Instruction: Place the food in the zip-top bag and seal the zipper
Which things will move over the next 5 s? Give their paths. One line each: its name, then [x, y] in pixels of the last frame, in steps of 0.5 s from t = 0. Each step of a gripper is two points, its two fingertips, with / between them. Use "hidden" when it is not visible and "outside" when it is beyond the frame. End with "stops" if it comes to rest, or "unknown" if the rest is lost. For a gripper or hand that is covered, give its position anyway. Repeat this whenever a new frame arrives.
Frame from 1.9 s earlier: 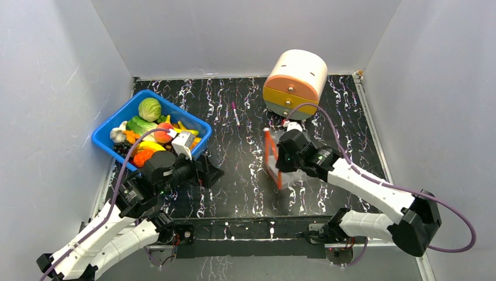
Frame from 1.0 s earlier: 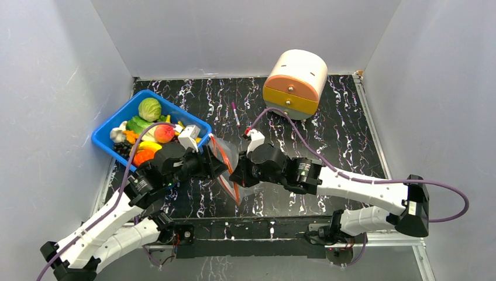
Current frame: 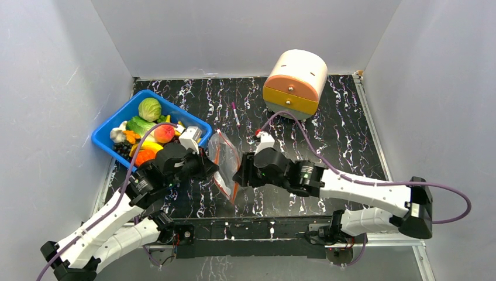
clear zip-top bag with orange zipper: [227, 165] [226, 165] [232, 160] [236, 163] [253, 169] [263, 171] [264, 174] stops
robot's left gripper: [219, 167]/[219, 167] [218, 166]/[218, 166] [211, 164]/[211, 164] [212, 164]/[212, 164] [206, 165]/[223, 169] [182, 160]/[206, 159] [171, 159]/[189, 156] [155, 140]/[177, 133] [156, 132]/[178, 125] [155, 132]/[177, 127] [157, 137]/[175, 133]
robot's right gripper: [234, 178]/[242, 176] [229, 163]/[236, 163] [255, 160]/[255, 160] [261, 160]/[261, 160] [263, 163]/[263, 163] [268, 164]/[268, 164] [270, 166]/[270, 166] stops

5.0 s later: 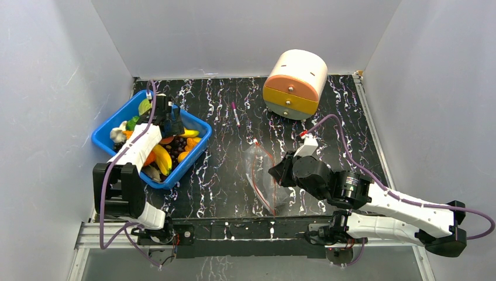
clear zip-top bag with orange zipper: [265, 177] [266, 177] [264, 178] [257, 175] [248, 172] [249, 173] [251, 174] [247, 175] [246, 177] [251, 177] [253, 178]
peach: [165, 135] [167, 135] [175, 134] [202, 142] [214, 148] [219, 155] [223, 163] [231, 168] [247, 174] [259, 179] [259, 179]
robot's left gripper: [156, 137]/[176, 132] [159, 137]/[176, 132] [171, 135]/[188, 131] [201, 146]/[210, 144] [216, 152]/[218, 150] [229, 165]/[232, 163] [223, 167]/[231, 164] [222, 169]/[231, 165] [220, 168]/[230, 165] [210, 151]/[224, 151] [176, 153]/[196, 147]
robot's right gripper: [270, 170]/[270, 170] [270, 170]/[270, 170] [266, 171]/[266, 171] [263, 167]/[263, 167] [249, 164]/[249, 164] [242, 162]/[242, 162] [240, 160]/[240, 160] [235, 161]/[235, 161] [238, 163]/[238, 163] [250, 164]/[250, 164] [260, 166]/[260, 166]

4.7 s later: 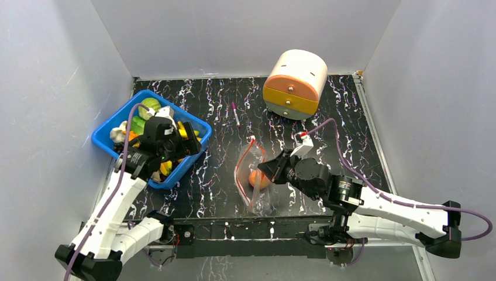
small orange pumpkin: hidden hidden hidden hidden hidden hidden [176, 147] [195, 146] [217, 148] [235, 158] [233, 165]
robot's left gripper: [180, 152]/[201, 146] [160, 152]/[177, 146] [141, 150]/[158, 140] [135, 162]/[154, 150] [138, 161]/[155, 152] [146, 154]/[162, 145] [162, 147]/[179, 140] [193, 148]/[204, 144] [214, 148]/[219, 145] [229, 160]/[234, 157] [225, 167]/[234, 164]
robot's right gripper: [259, 165]/[259, 165] [260, 168]/[260, 168] [262, 168]/[262, 168] [266, 167]/[266, 167] [267, 167]/[267, 167] [266, 168]/[266, 168] [265, 169]/[265, 169] [261, 168]/[261, 168] [254, 167]/[254, 167] [249, 165]/[249, 165] [242, 166]/[242, 166]

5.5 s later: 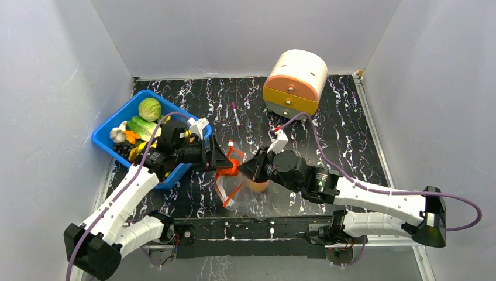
clear zip-top bag with orange zipper: [244, 183] [240, 183] [243, 180] [251, 176] stops
small orange pumpkin: [228, 168] [229, 172] [240, 180] [257, 195] [262, 199] [259, 195] [263, 200] stops
yellow banana bunch: [159, 158] [159, 158] [159, 158] [159, 158] [159, 158] [159, 158] [159, 158] [158, 158] [156, 157] [158, 152] [173, 147]
robot's left gripper: [222, 168]/[232, 166] [220, 167]/[232, 165] [219, 162]/[231, 161] [215, 157]/[228, 156] [178, 144]/[192, 140] [157, 153]/[171, 148] [151, 146]/[162, 140] [151, 153]/[163, 147] [155, 152]/[161, 150] [155, 150]/[160, 147] [160, 139]/[165, 136]
robot's right gripper: [238, 167]/[238, 167] [239, 167]/[239, 167] [240, 166]/[240, 166] [250, 163]/[250, 163] [259, 165]/[259, 165] stops

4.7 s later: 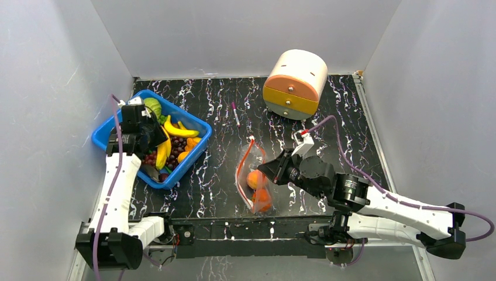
clear zip-top bag with orange zipper: [254, 177] [252, 176] [250, 175] [249, 162] [245, 166] [241, 168] [238, 164] [239, 163] [239, 163] [238, 164] [232, 169]
peach: [257, 180] [257, 180] [258, 179] [252, 159] [249, 166] [246, 170] [243, 168] [243, 165] [243, 162] [242, 162] [241, 166]
small orange pumpkin: [261, 200] [261, 200] [260, 199] [257, 179] [252, 186] [247, 190] [243, 186] [242, 184] [241, 182] [238, 184] [238, 191]
yellow banana bunch: [160, 149] [184, 145] [208, 146] [215, 158] [220, 161] [222, 163] [222, 165] [221, 164] [219, 163] [219, 164] [223, 172]
robot's left gripper: [159, 139]/[164, 137] [183, 134]/[187, 133] [210, 143]/[211, 143] [217, 161]/[217, 162] [222, 156]/[221, 155] [222, 156]/[220, 154] [224, 159]/[223, 156] [225, 155]/[226, 152] [221, 156]/[223, 154] [221, 151]/[224, 149] [216, 154]/[222, 148]
robot's right gripper: [259, 167]/[259, 167] [256, 165]/[256, 165] [252, 161]/[252, 161] [255, 148]/[255, 148] [246, 153]/[246, 153] [243, 151]/[243, 151] [239, 150]/[239, 150] [239, 157]/[239, 157] [233, 161]/[233, 161] [226, 166]/[226, 166] [226, 165]/[226, 165]

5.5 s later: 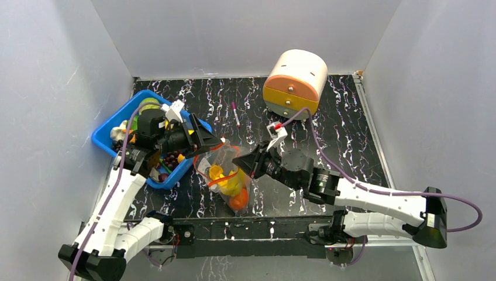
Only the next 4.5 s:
clear zip-top bag with orange zipper: [225, 175] [241, 167] [248, 173] [255, 175] [255, 177] [255, 177] [254, 175] stops
peach: [239, 171] [253, 166] [260, 173] [267, 173] [267, 174] [266, 173] [266, 172] stops
small orange pumpkin: [238, 199] [257, 188] [263, 195] [271, 195] [272, 196] [272, 196] stops
yellow banana bunch: [227, 181] [243, 173] [251, 178] [257, 181] [257, 182] [257, 182] [257, 180] stops
robot's left gripper: [210, 149]/[221, 142] [198, 146]/[211, 142] [184, 147]/[200, 143] [163, 144]/[176, 138] [163, 137]/[175, 132] [146, 123]/[167, 117] [141, 114]/[162, 110] [141, 114]/[162, 111] [142, 114]/[158, 112] [140, 109]/[156, 104]
robot's right gripper: [233, 159]/[233, 159] [249, 154]/[249, 154] [260, 162]/[260, 162] [266, 161]/[266, 161] [266, 162]/[266, 162] [265, 163]/[265, 163] [267, 159]/[267, 159] stops

